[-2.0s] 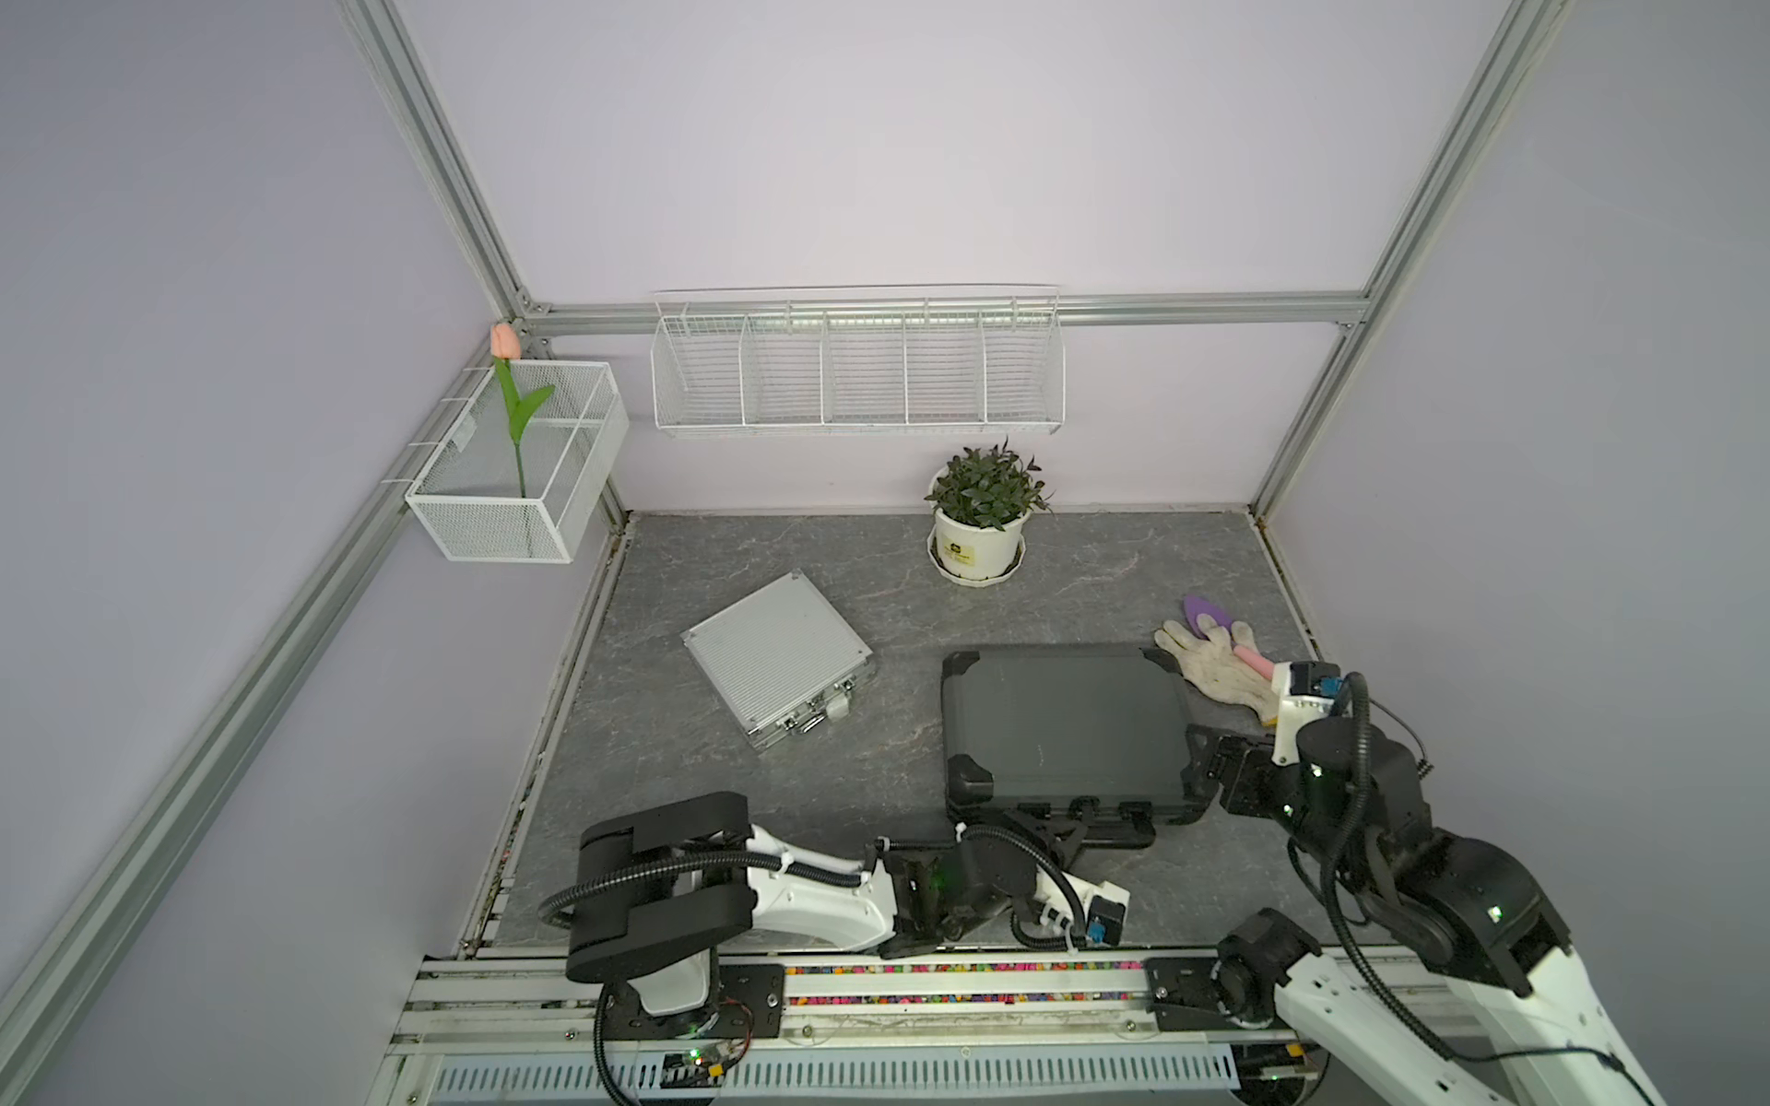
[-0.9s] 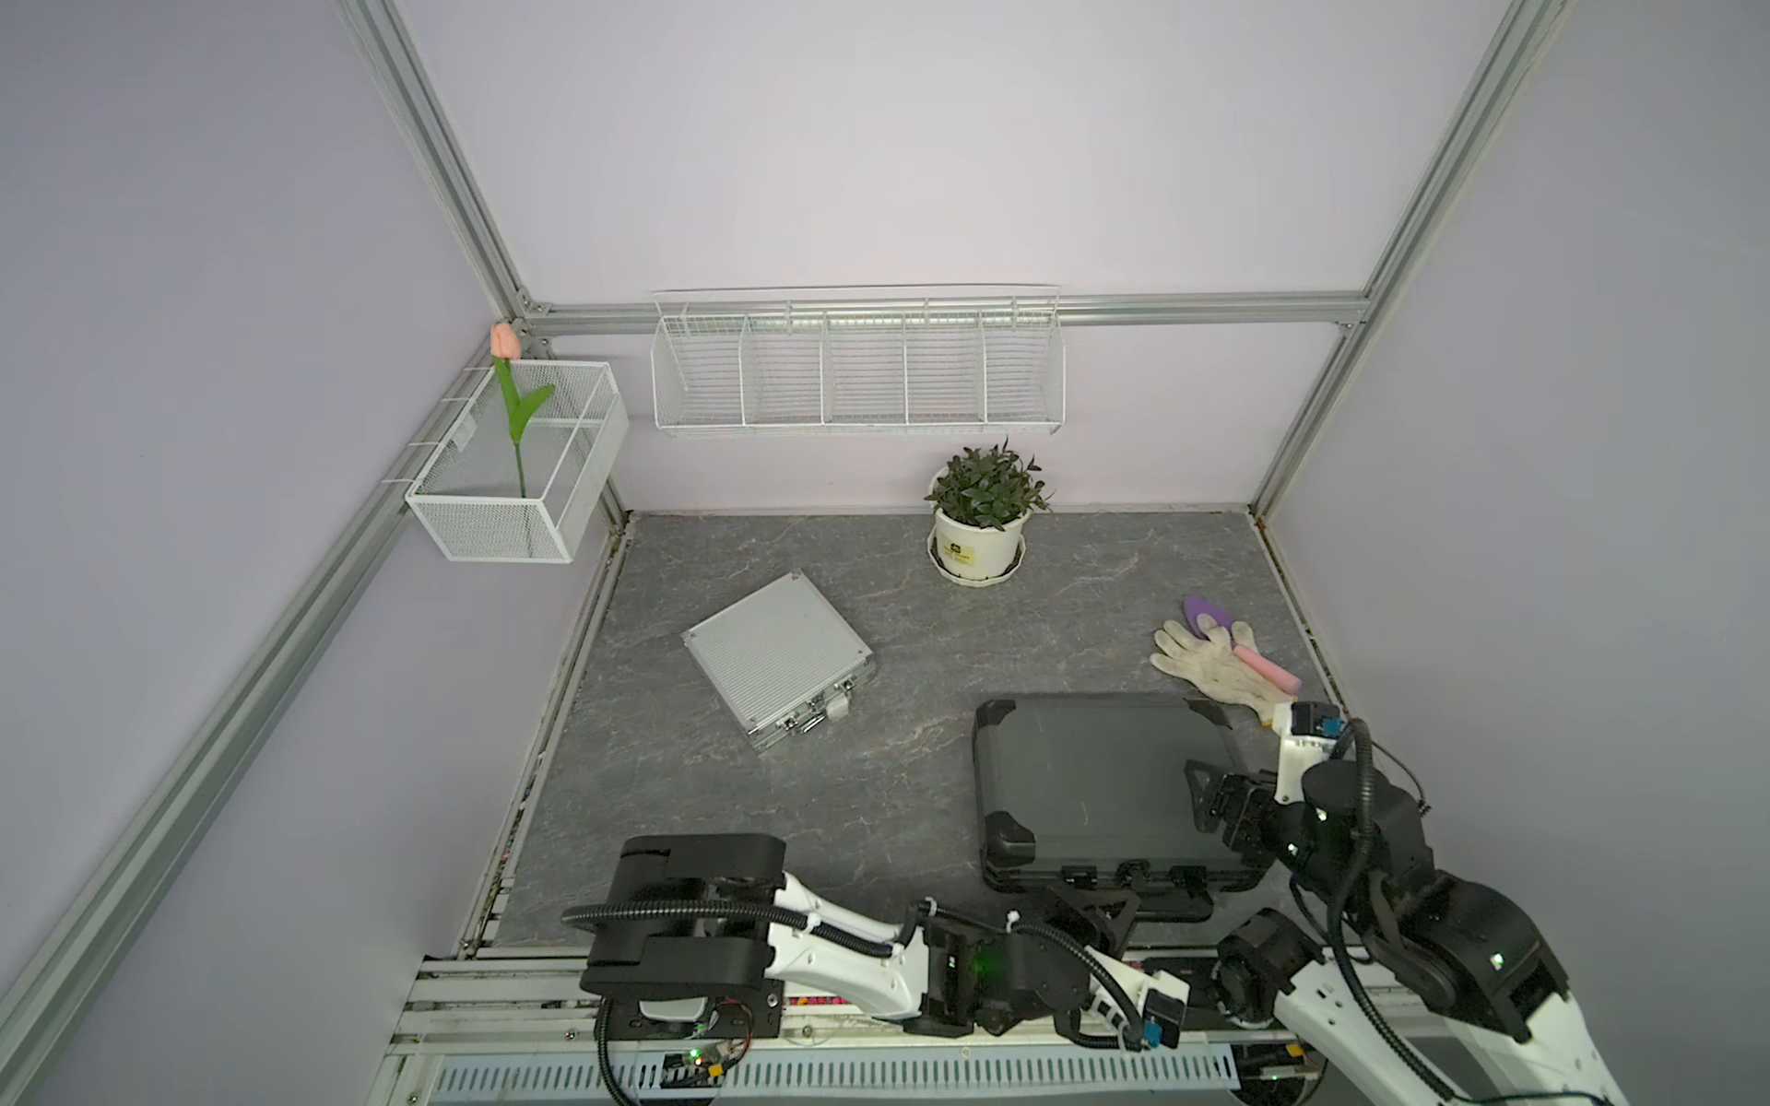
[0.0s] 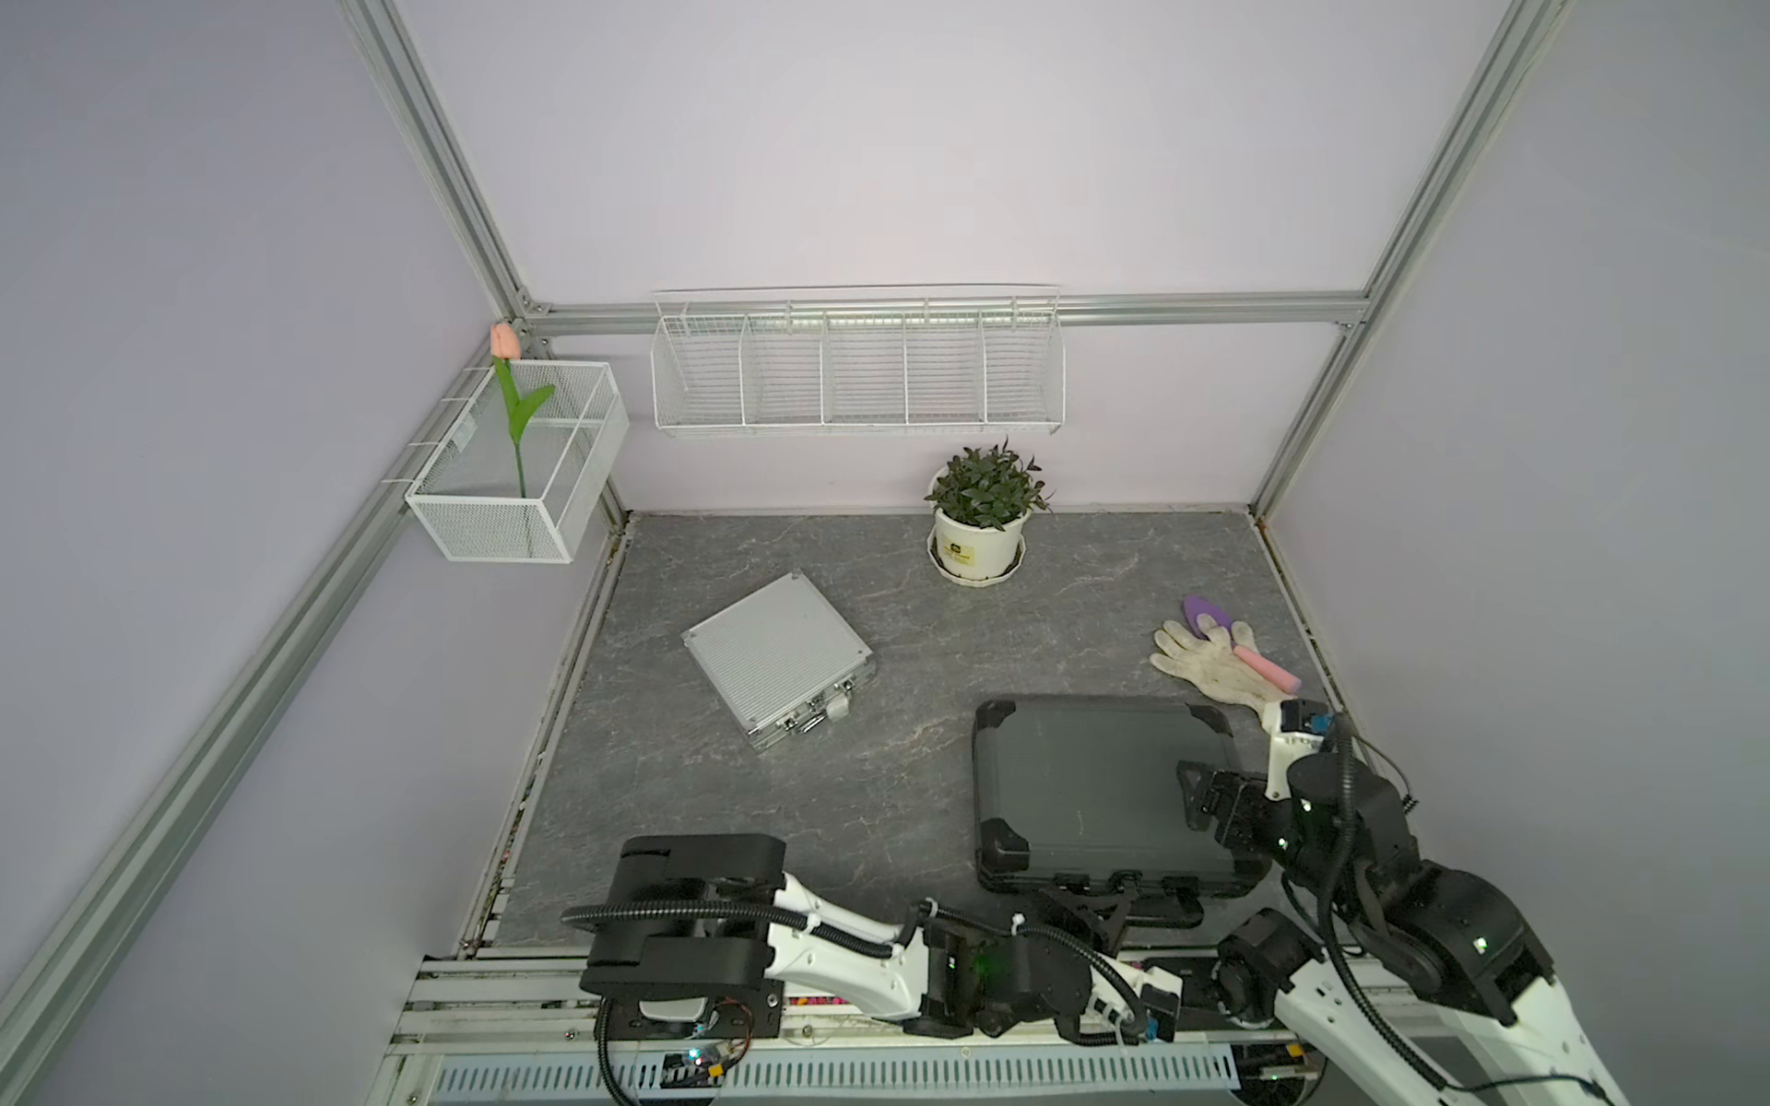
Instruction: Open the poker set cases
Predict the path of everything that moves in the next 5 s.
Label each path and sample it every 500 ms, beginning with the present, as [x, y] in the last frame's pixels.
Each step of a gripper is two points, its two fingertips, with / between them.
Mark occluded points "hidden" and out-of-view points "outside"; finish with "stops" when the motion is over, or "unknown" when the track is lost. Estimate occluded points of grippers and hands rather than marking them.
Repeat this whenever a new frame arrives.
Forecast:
robot's left gripper: [1128, 902]/[1127, 915] [1119, 893]/[1118, 907] [1114, 858]/[1116, 883] [1122, 805]/[1132, 831] [1081, 746]/[1110, 791] [948, 646]/[993, 667] [944, 709]/[986, 721] [962, 762]/[1003, 770] [957, 779]/[997, 786] [958, 778]/[999, 785] [940, 770]/[994, 780]
robot's right gripper: [1182, 765]/[1254, 777] [1182, 766]/[1253, 780] [1181, 766]/[1251, 780] [1180, 766]/[1250, 781] [1164, 777]/[1233, 793] [1188, 799]/[1254, 833] [1223, 813]/[1308, 864] [1209, 824]/[1287, 878] [1204, 820]/[1279, 873] [1195, 812]/[1269, 865] [1200, 814]/[1265, 861]

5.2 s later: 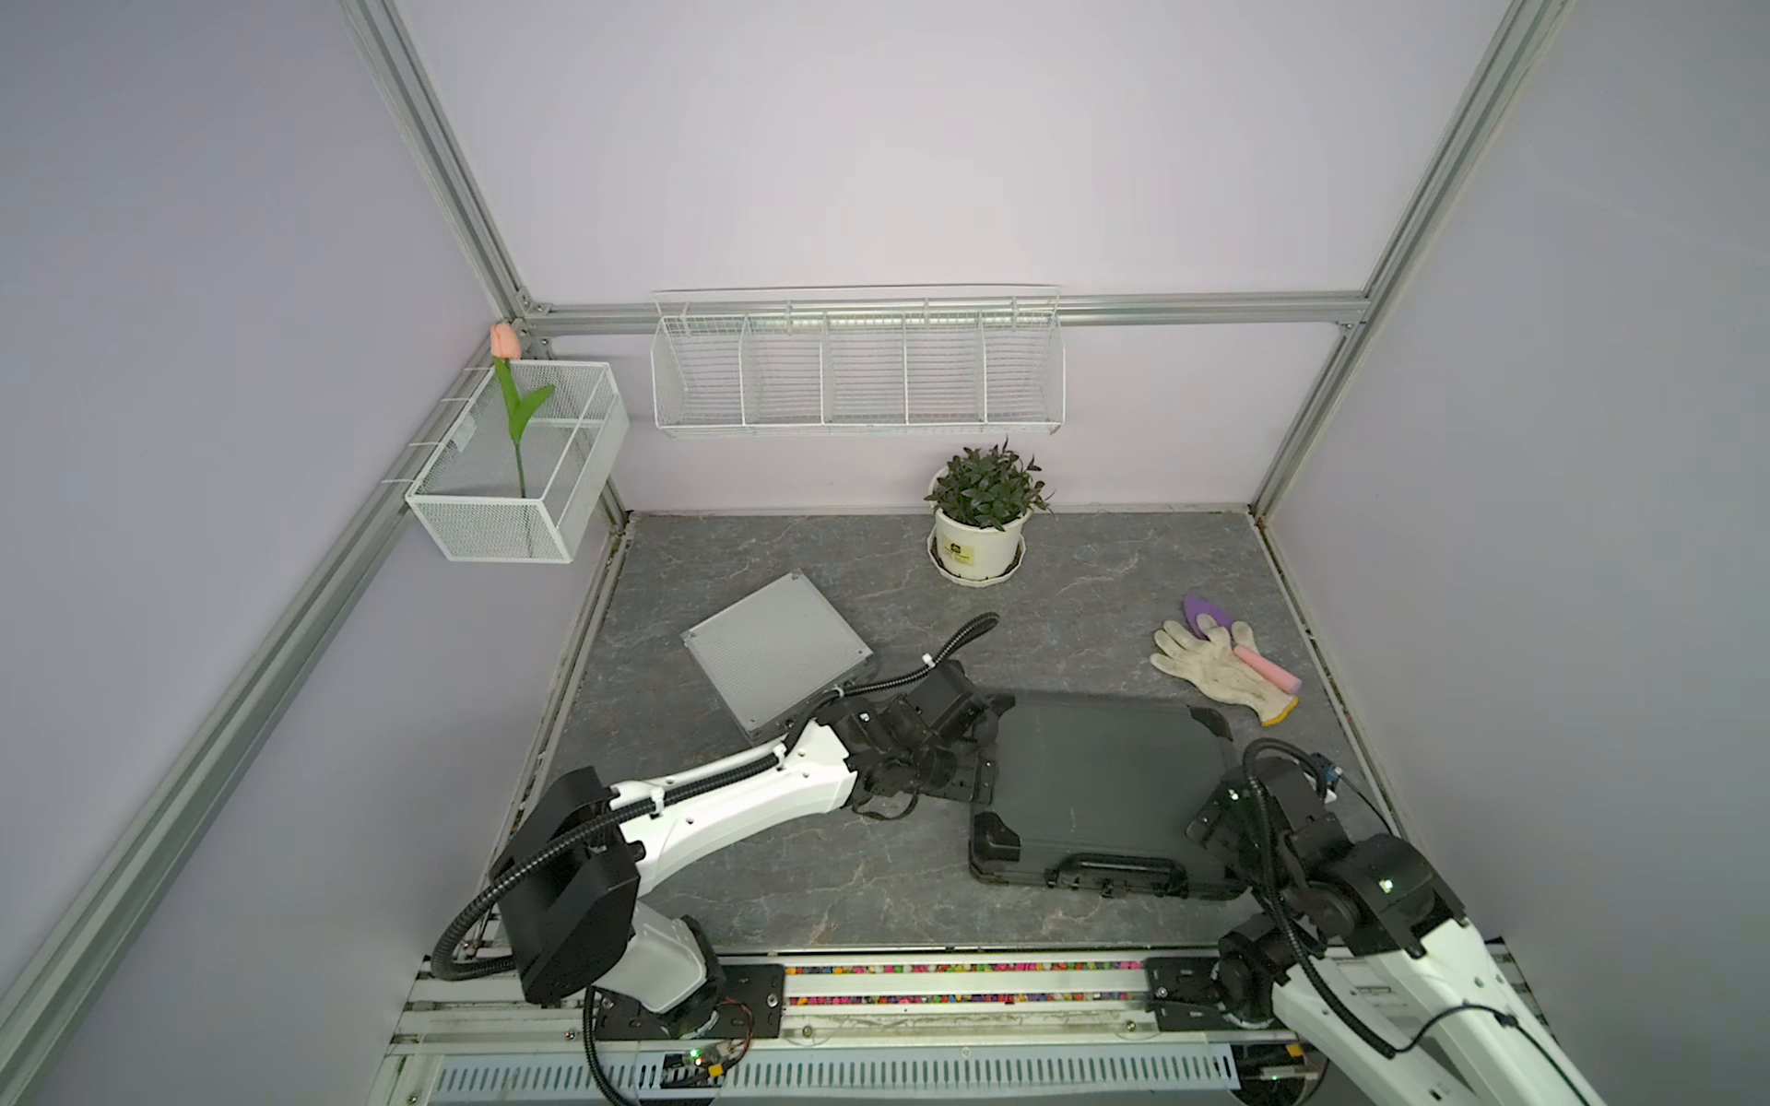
robot's left gripper: [931, 765]/[993, 775] [934, 749]/[997, 742] [942, 765]/[1005, 756] [943, 769]/[1007, 759] [944, 770]/[1008, 760] [941, 769]/[1005, 760] [945, 774]/[1007, 762] [961, 762]/[1023, 751] [967, 765]/[1028, 752] [963, 755]/[1024, 740] [962, 749]/[1023, 733]
robot's right gripper: [1202, 812]/[1266, 860] [1199, 815]/[1263, 861] [1200, 815]/[1265, 859] [1203, 812]/[1267, 856] [1205, 810]/[1268, 858] [1219, 800]/[1284, 849] [1203, 778]/[1265, 822] [1200, 773]/[1255, 820] [1198, 772]/[1251, 820] [1184, 766]/[1229, 814] [1185, 758]/[1226, 808]

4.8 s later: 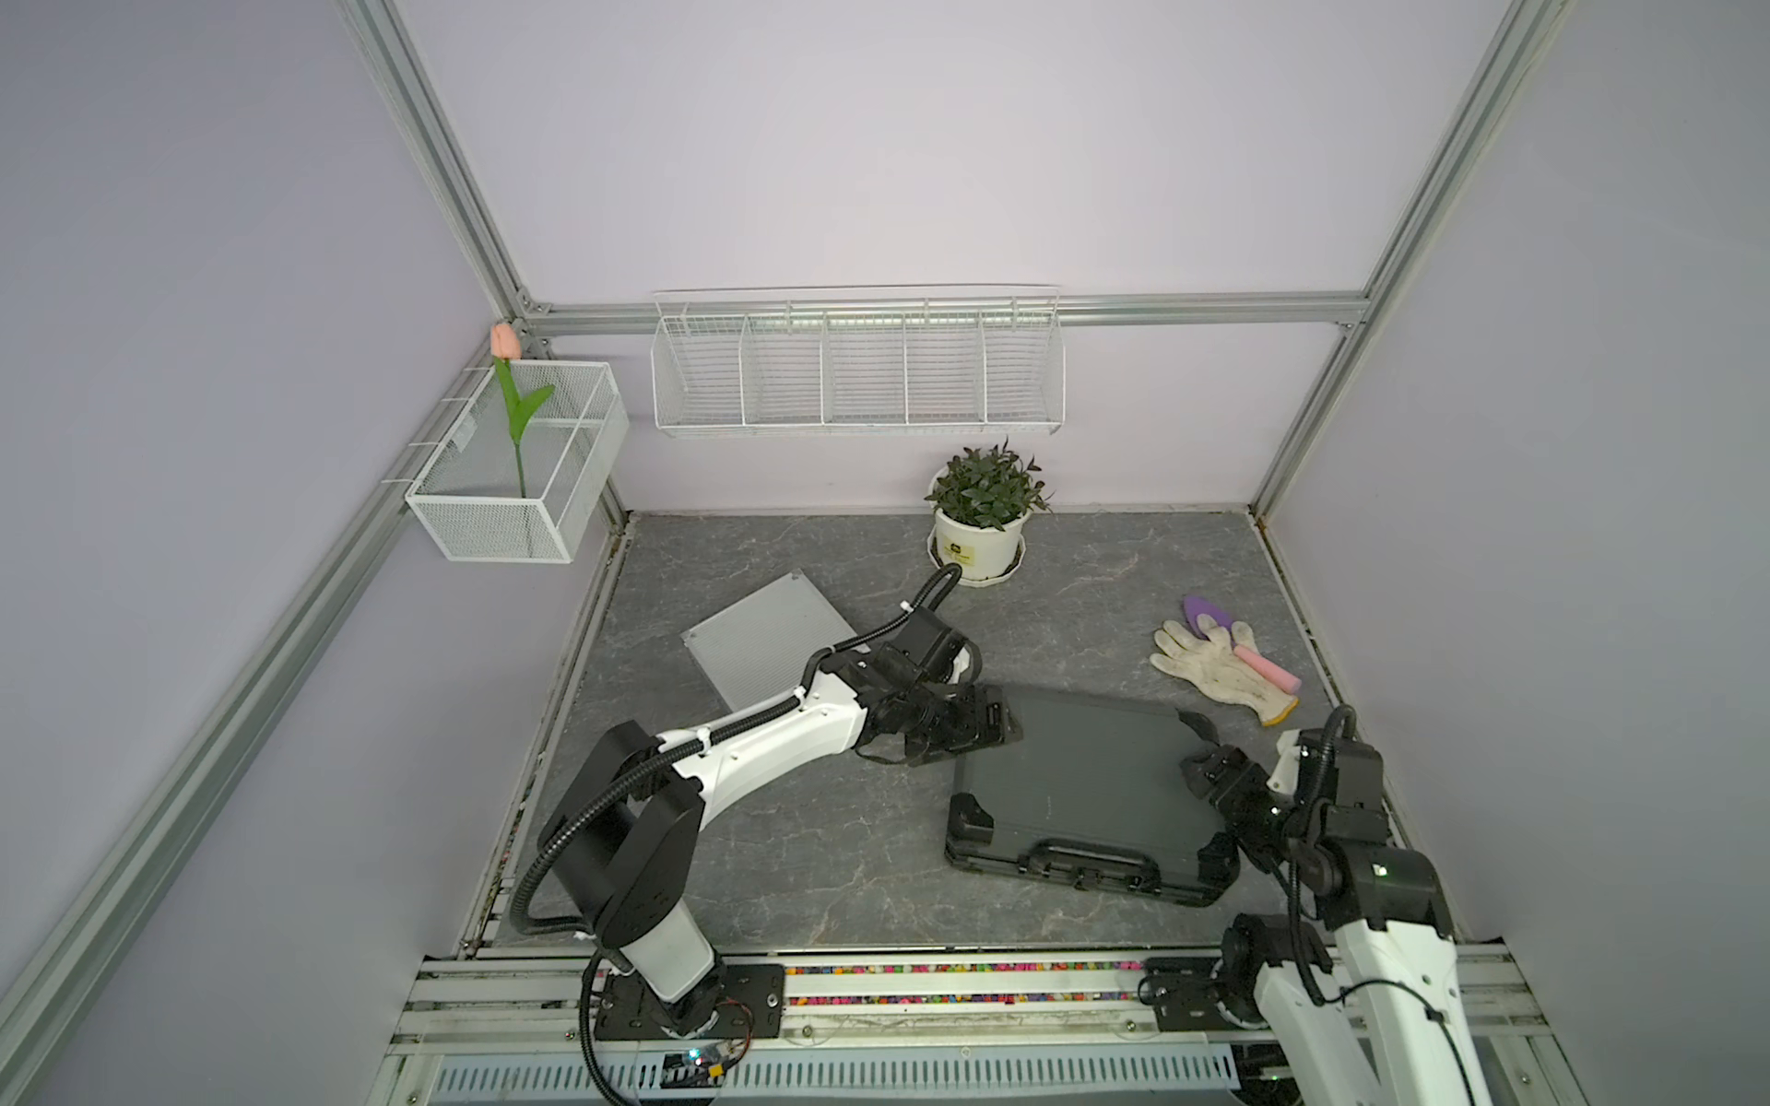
robot's left gripper: [961, 753]/[1022, 737] [962, 740]/[1023, 723] [964, 731]/[1024, 711] [1022, 684]/[1072, 663] [961, 754]/[1017, 736] [973, 782]/[1030, 763] [969, 800]/[1028, 781] [967, 795]/[1027, 773] [965, 752]/[1023, 723] [991, 708]/[1044, 678] [1004, 668]/[1056, 638]
robot's right gripper: [1183, 763]/[1225, 812] [1194, 744]/[1230, 798] [1205, 722]/[1234, 782] [1191, 697]/[1216, 756] [1223, 789]/[1273, 850] [1212, 787]/[1254, 848] [1202, 791]/[1240, 852] [1199, 782]/[1232, 845] [1203, 750]/[1224, 815] [1211, 699]/[1220, 765] [1227, 677]/[1233, 745]

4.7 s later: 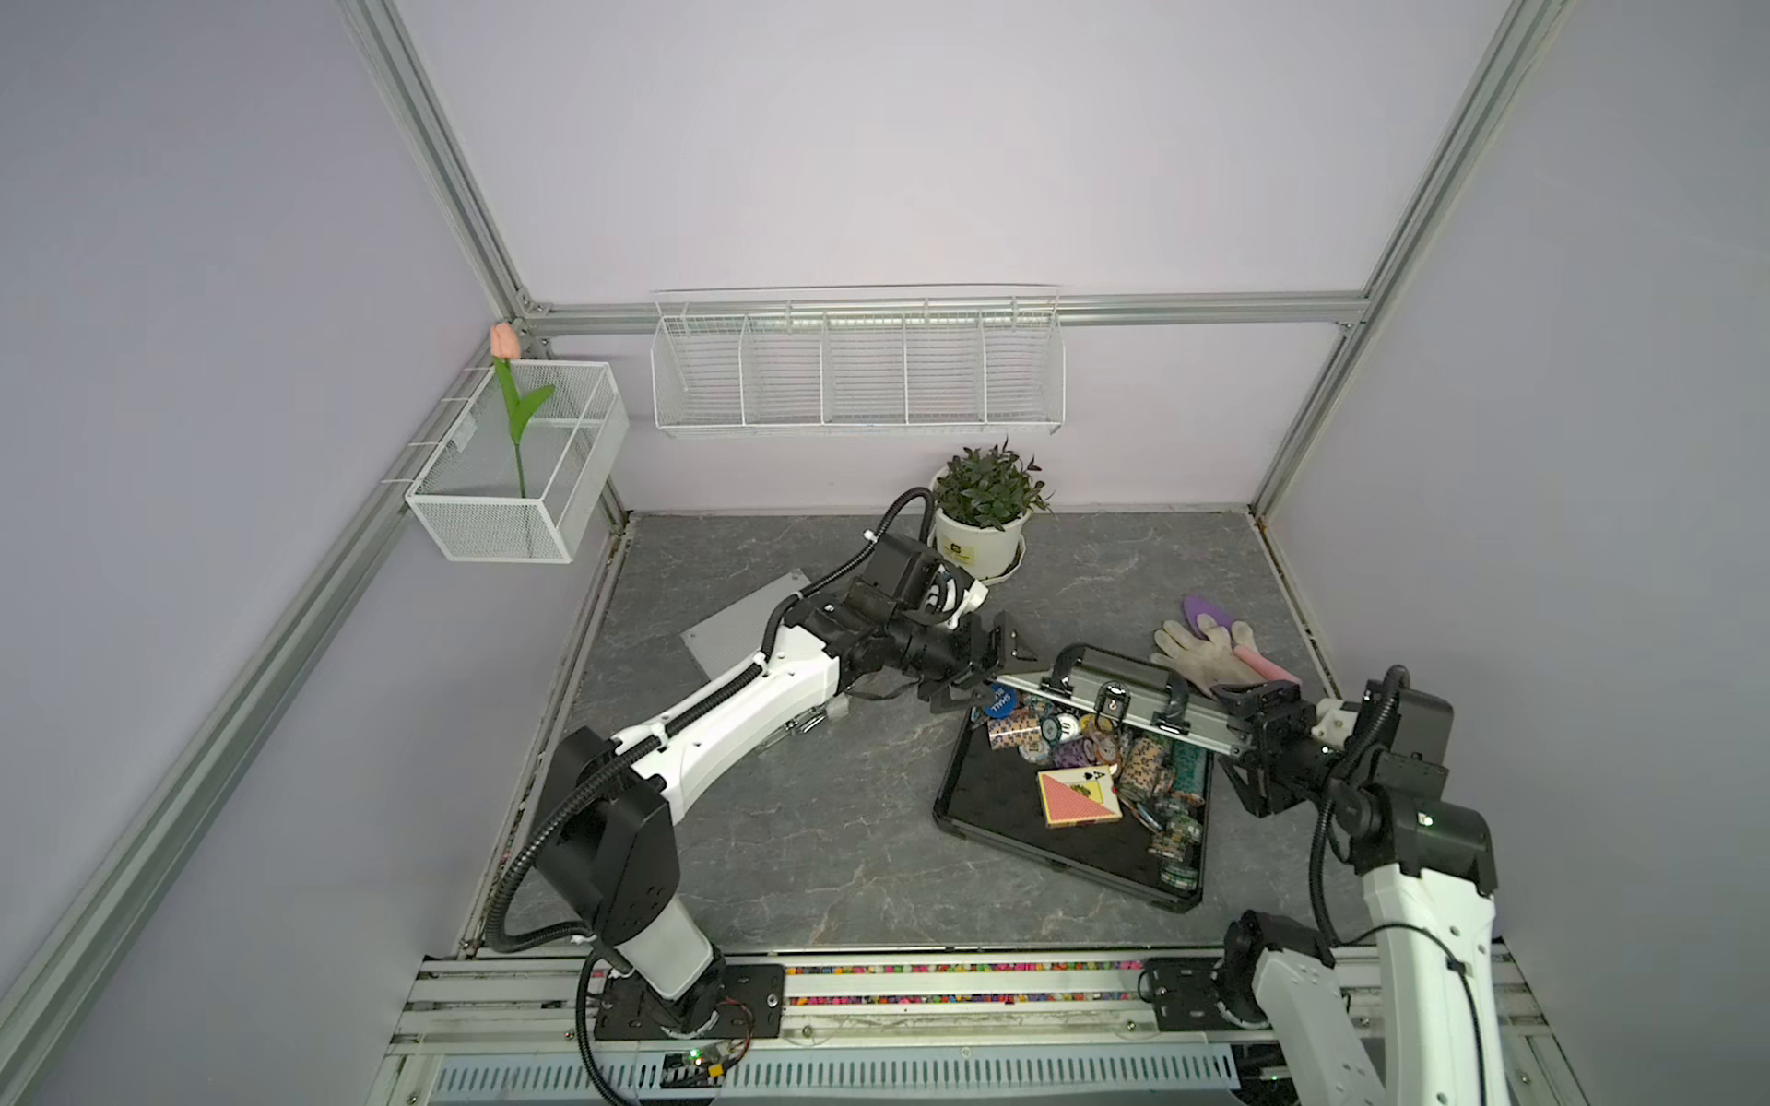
large black poker case: [1090, 774] [1098, 761] [1107, 749] [1113, 734] [1117, 716] [1121, 698] stops
robot's left gripper: [996, 697]/[1048, 666] [1003, 651]/[1054, 622] [1006, 640]/[1056, 610] [1012, 608]/[1060, 578] [1014, 584]/[1061, 557] [997, 596]/[1044, 570] [933, 623]/[980, 598] [745, 633]/[791, 593] [690, 664]/[740, 618] [695, 691]/[734, 639] [722, 702]/[754, 650]
robot's right gripper: [1216, 689]/[1224, 755] [1232, 673]/[1237, 741] [1235, 665]/[1239, 734] [1249, 648]/[1248, 716] [1277, 581]/[1269, 644] [1282, 566]/[1273, 628] [1192, 608]/[1206, 665] [955, 622]/[1010, 642] [819, 612]/[876, 607] [797, 601]/[847, 593] [775, 648]/[825, 639]

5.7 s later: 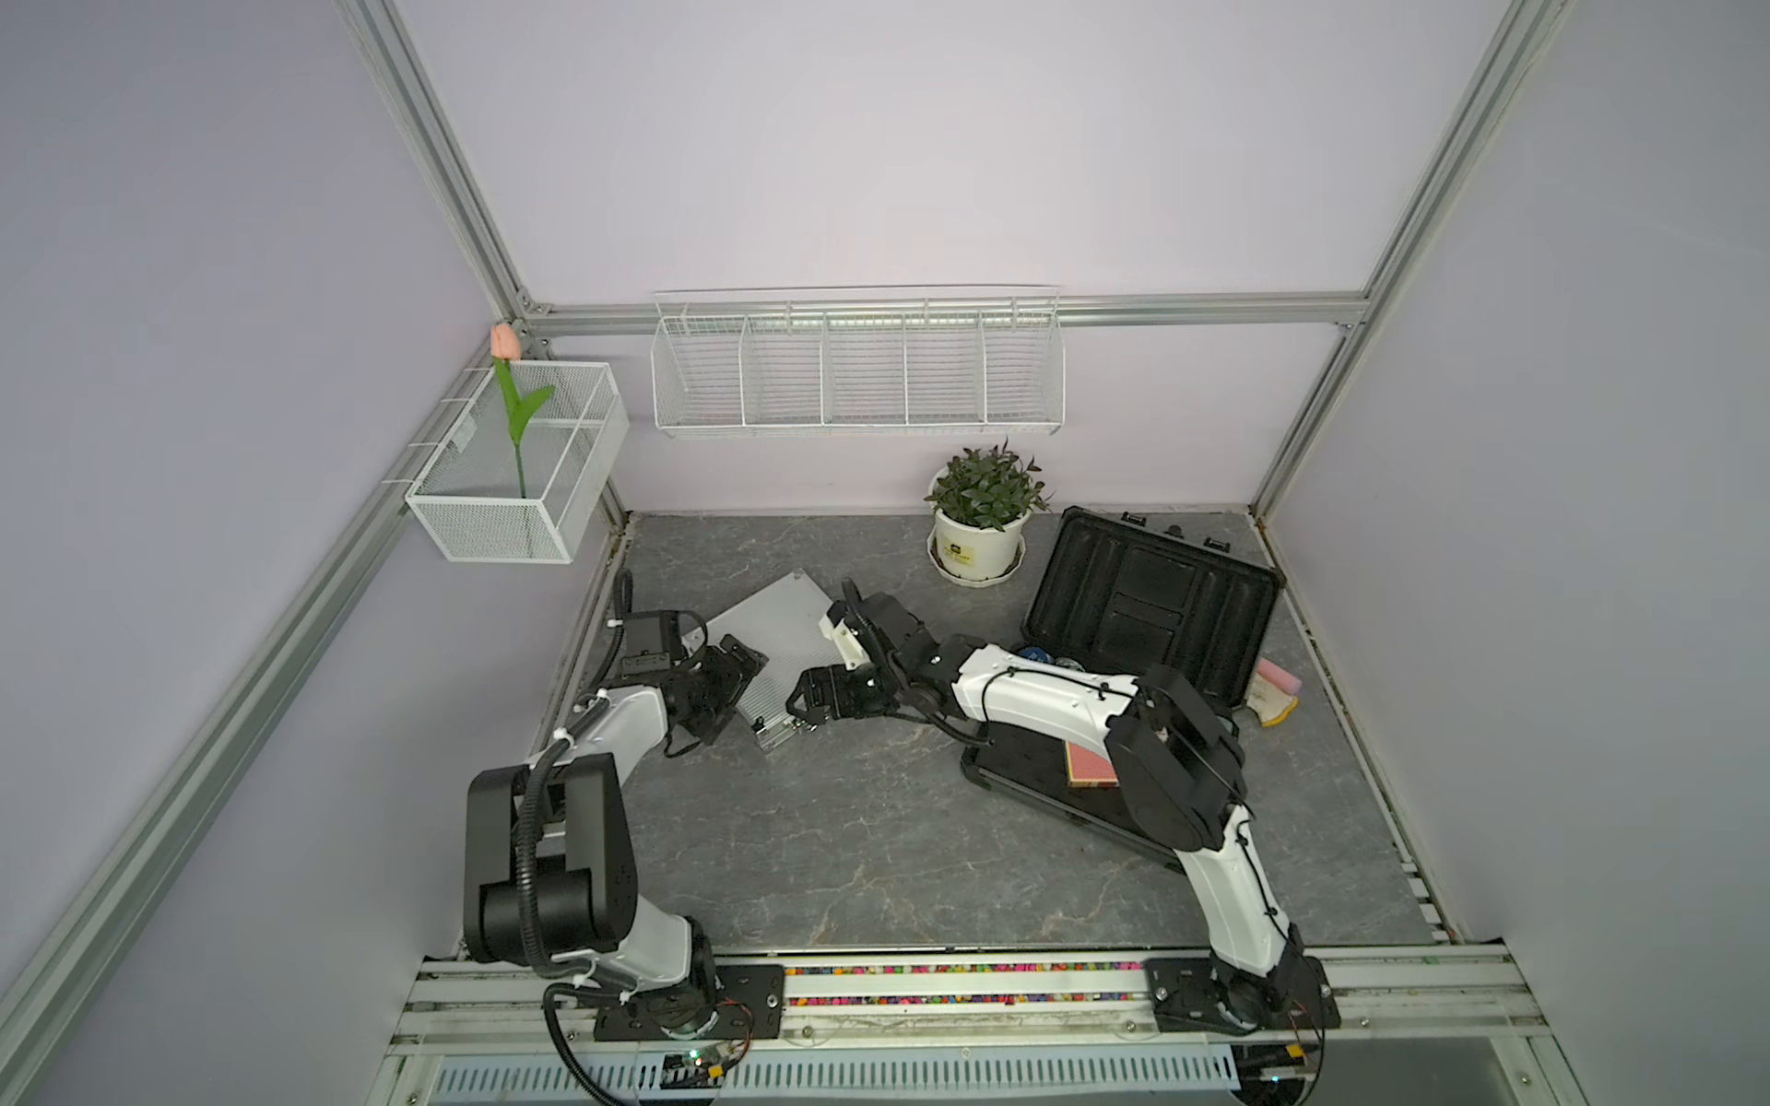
small silver poker case: [783, 658] [783, 658] [783, 658] [788, 661] [801, 683] [817, 714] stops
robot's left gripper: [733, 711]/[766, 661] [707, 691]/[743, 640] [716, 704]/[751, 655] [731, 714]/[765, 664] [745, 728]/[784, 681] [743, 764]/[784, 716] [743, 770]/[786, 721] [734, 784]/[778, 737] [731, 775]/[774, 730] [743, 786]/[783, 740] [748, 788]/[786, 743]
robot's right gripper: [788, 704]/[839, 699] [805, 652]/[857, 644] [815, 623]/[865, 617] [815, 661]/[865, 661] [835, 703]/[886, 704] [844, 775]/[894, 772] [860, 773]/[912, 770] [837, 813]/[889, 801] [815, 808]/[861, 798] stops

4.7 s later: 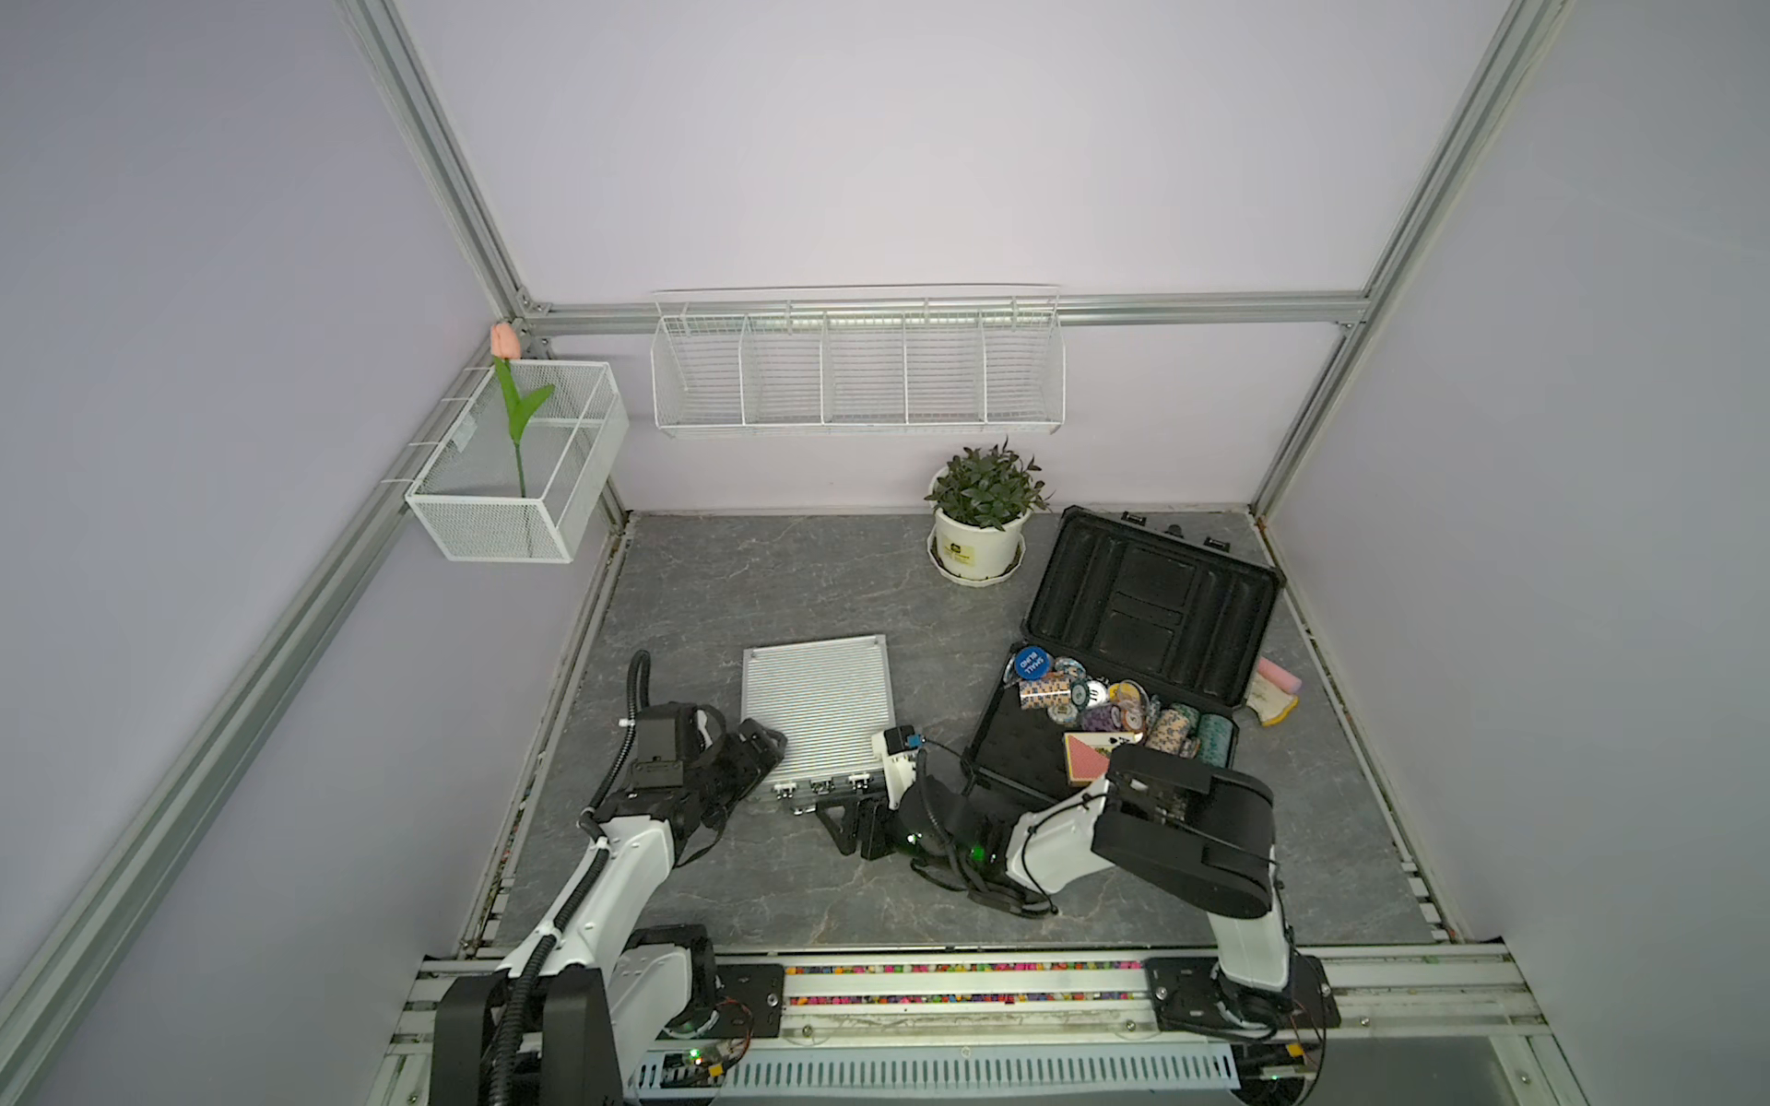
robot's left gripper: [744, 786]/[783, 741] [748, 788]/[786, 743] [740, 785]/[781, 740] [728, 767]/[771, 723] [689, 669]/[752, 659] [774, 698]/[817, 740] [832, 769]/[842, 820] [836, 788]/[839, 835] [831, 777]/[835, 814] [835, 780]/[836, 796] [838, 780]/[838, 790]
robot's right gripper: [816, 807]/[854, 800] [827, 807]/[855, 804] [839, 790]/[854, 793] [844, 789]/[847, 790] [864, 799]/[866, 802] [871, 796]/[873, 800] [868, 793]/[870, 797] [859, 779]/[860, 783] [858, 778]/[859, 783] [866, 772]/[867, 776] [871, 766]/[874, 780]

